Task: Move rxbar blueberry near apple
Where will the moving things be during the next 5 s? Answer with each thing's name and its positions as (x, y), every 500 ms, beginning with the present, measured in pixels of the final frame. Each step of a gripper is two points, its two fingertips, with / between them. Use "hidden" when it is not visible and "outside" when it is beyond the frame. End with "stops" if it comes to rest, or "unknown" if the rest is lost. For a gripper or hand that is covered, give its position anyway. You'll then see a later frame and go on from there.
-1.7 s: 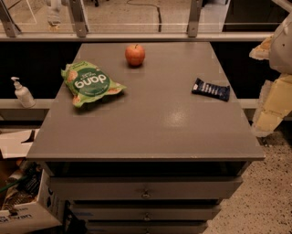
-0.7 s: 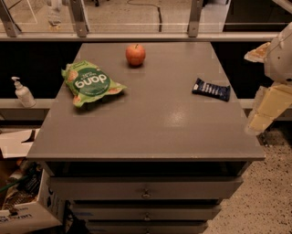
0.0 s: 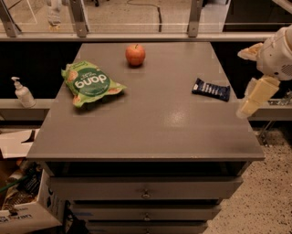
dark blue rxbar blueberry: (211, 90) (211, 90) (211, 90) (211, 90) (211, 90) (211, 90) (211, 90) (208, 92) (203, 95) (196, 88) (189, 81)
robot gripper: (240, 115)/(239, 54) (236, 113)/(237, 57) (232, 111)/(235, 60) (226, 110)/(232, 63) (219, 112)/(228, 67) (212, 112)/(223, 71) (207, 107)/(219, 74) (206, 105)/(214, 84) (207, 104)/(211, 90) (200, 96)/(204, 82) (194, 87)/(197, 74)

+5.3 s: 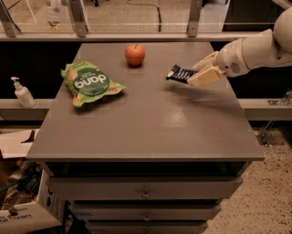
dark blue rxbar blueberry: (184, 76) (177, 72) (169, 68) (163, 65) (159, 62) (156, 63) stops
robot gripper: (189, 82)/(193, 68) (182, 78)/(185, 64) (174, 74)/(177, 61) (166, 69)/(169, 57) (160, 67)/(163, 56) (157, 68)/(160, 56) (155, 69)/(159, 58) (154, 70)/(159, 58) (154, 72)/(164, 54) (159, 74)/(173, 49) (172, 73)/(185, 46)

